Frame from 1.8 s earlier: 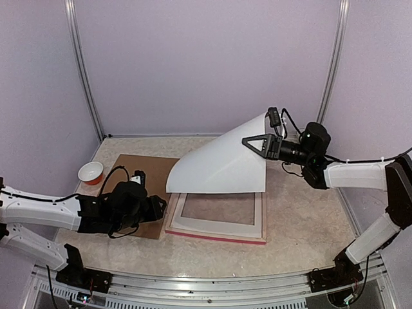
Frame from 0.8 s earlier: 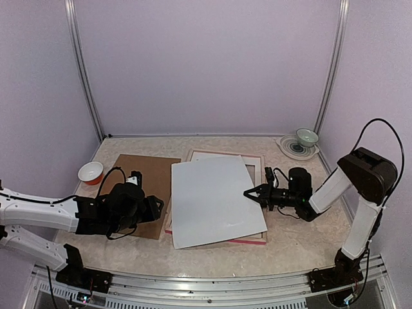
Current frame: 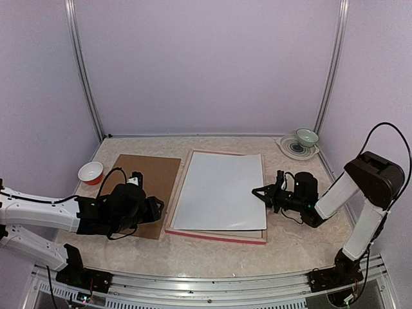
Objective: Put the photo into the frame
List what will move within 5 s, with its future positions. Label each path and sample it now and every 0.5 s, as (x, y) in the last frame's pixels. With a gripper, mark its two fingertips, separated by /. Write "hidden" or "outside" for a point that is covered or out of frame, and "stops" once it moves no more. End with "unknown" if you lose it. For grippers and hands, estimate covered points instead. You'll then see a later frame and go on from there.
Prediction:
robot's left gripper: (151, 206)/(163, 204) (151, 207)/(163, 204) (151, 207)/(163, 204) (151, 207)/(163, 204) (151, 208)/(163, 205) (151, 208)/(163, 205) (151, 208)/(163, 205) (151, 208)/(163, 206) (158, 210)/(171, 208) (166, 213)/(180, 212) (171, 215)/(185, 216)
robot's right gripper: (253, 191)/(253, 192) (253, 190)/(253, 191) (249, 190)/(250, 191) (247, 186)/(251, 190) (246, 187)/(254, 195) (245, 186)/(256, 194) (249, 188)/(261, 195) (253, 184)/(267, 192) (254, 189)/(270, 193) (247, 196)/(269, 195) (251, 200)/(274, 195)

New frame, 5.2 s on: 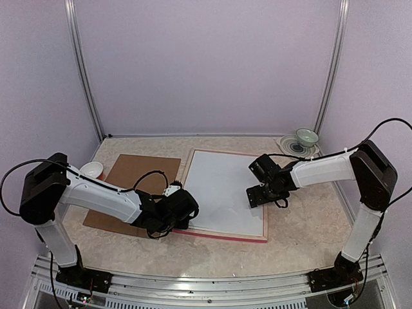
robot's right gripper: (252, 200)/(275, 193) (252, 195)/(275, 188) (246, 182)/(269, 177) (246, 183)/(269, 180) (247, 184)/(270, 182) (261, 185)/(281, 189) (261, 188)/(278, 194) (260, 187)/(277, 193) (261, 187)/(278, 193) (261, 186)/(278, 193) (267, 177)/(282, 185)

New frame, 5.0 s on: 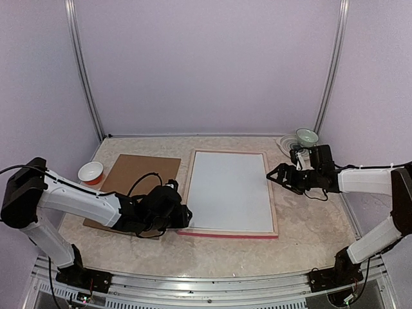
white photo sheet: (229, 191) (229, 191) (229, 191) (229, 191) (229, 191) (229, 191) (229, 191) (230, 190) (239, 187) (245, 185) (245, 185)
red-edged wooden picture frame: (229, 192) (229, 192) (229, 192) (229, 192) (229, 192) (229, 192) (229, 192) (230, 192) (239, 189) (245, 187) (245, 187)
robot's left gripper: (180, 215)/(191, 215) (149, 195)/(165, 191) (122, 189)/(143, 182) (103, 199)/(126, 189) (87, 205)/(106, 190) (82, 207)/(99, 191) (89, 209)/(105, 193) (97, 208)/(114, 193) (99, 207)/(116, 192) (86, 206)/(102, 189) (91, 204)/(106, 188)
robot's right gripper: (268, 176)/(283, 184) (277, 165)/(292, 174) (267, 152)/(287, 156) (226, 168)/(247, 168) (177, 180)/(199, 178) (160, 182)/(181, 183) (153, 186)/(174, 188) (159, 194)/(181, 195) (174, 195)/(196, 197) stops

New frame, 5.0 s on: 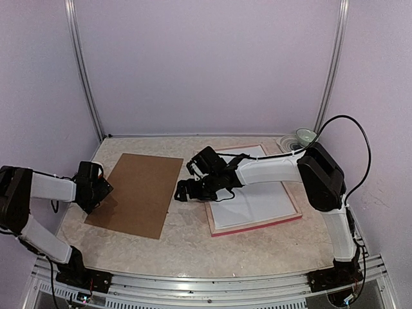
brown backing board: (138, 192) (144, 191) (151, 189) (152, 188) (153, 188) (154, 187) (154, 187) (157, 188) (170, 190) (184, 191) (184, 191)
robot's left gripper: (91, 204)/(106, 188) (97, 204)/(113, 188) (105, 204)/(122, 190) (107, 206)/(125, 191) (108, 208)/(123, 195) (110, 206)/(126, 194) (110, 206)/(126, 195) (113, 212)/(129, 201) (126, 216)/(144, 206) (143, 217)/(161, 207) (145, 219)/(162, 209)
robot's right gripper: (176, 198)/(197, 198) (172, 196)/(194, 196) (171, 195)/(192, 196) (170, 193)/(191, 196) (170, 190)/(192, 195) (170, 187)/(191, 194) (172, 185)/(189, 194) (174, 181)/(191, 190) (191, 183)/(207, 192) (208, 187)/(224, 197) (207, 183)/(222, 193)

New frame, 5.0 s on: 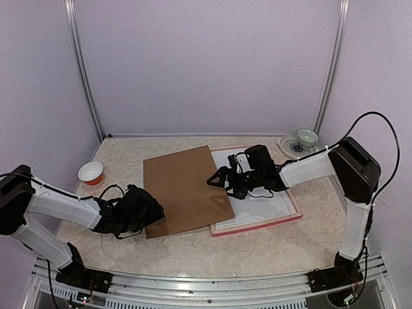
brown backing board: (183, 191) (184, 185) (185, 179) (184, 175) (181, 172) (178, 170) (173, 171) (168, 171) (164, 172) (157, 175) (154, 177)
robot's left gripper: (145, 219)/(162, 209) (146, 217)/(163, 207) (150, 217)/(167, 206) (156, 214)/(173, 204) (156, 217)/(174, 208) (138, 189)/(153, 177) (136, 183)/(153, 169) (138, 154)/(152, 137) (142, 140)/(156, 121) (141, 146)/(154, 130) (130, 154)/(140, 139)
robot's right gripper: (207, 183)/(222, 192) (204, 175)/(215, 185) (203, 164)/(211, 174) (199, 156)/(206, 166) (183, 155)/(187, 163) (181, 156)/(184, 164) (172, 154)/(175, 162) (164, 160)/(168, 168) (160, 169)/(165, 176) (156, 183)/(162, 190) (163, 203)/(171, 209)

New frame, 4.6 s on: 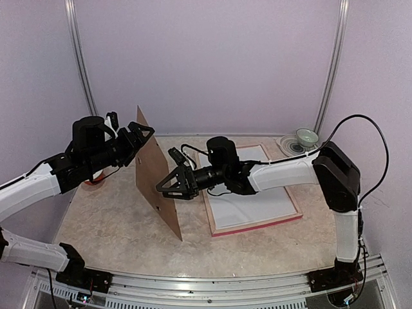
brown backing board: (156, 175) (153, 178) (150, 181) (147, 183) (145, 187) (144, 189) (142, 189) (141, 182) (144, 174) (155, 172) (159, 169)
robot's left gripper: (140, 146)/(152, 130) (130, 154)/(139, 140) (126, 158)/(134, 146) (123, 167)/(130, 157) (119, 175)/(125, 167) (117, 175)/(119, 173) (117, 177)/(117, 176) (114, 171)/(115, 171) (114, 163)/(114, 162) (120, 165)/(120, 165) (122, 164)/(122, 164)
robot's right gripper: (158, 189)/(164, 196) (164, 203)/(172, 209) (167, 209)/(176, 214) (169, 213)/(179, 217) (171, 216)/(181, 219) (172, 218)/(183, 221) (173, 218)/(185, 220) (192, 182)/(204, 183) (250, 157)/(265, 162) (272, 163)/(288, 170) (270, 173)/(285, 181)

